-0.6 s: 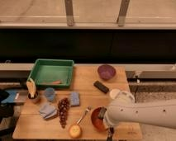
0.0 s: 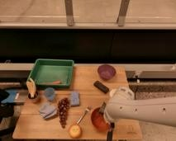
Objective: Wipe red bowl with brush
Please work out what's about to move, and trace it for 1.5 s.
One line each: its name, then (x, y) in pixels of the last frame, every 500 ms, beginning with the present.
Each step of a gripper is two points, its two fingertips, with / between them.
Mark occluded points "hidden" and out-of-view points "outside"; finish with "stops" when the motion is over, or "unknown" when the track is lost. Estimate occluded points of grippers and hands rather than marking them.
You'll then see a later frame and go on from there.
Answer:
robot's right gripper: (111, 119)/(112, 119) (102, 115)/(103, 114) (104, 122)/(105, 122) (116, 120)/(117, 120)

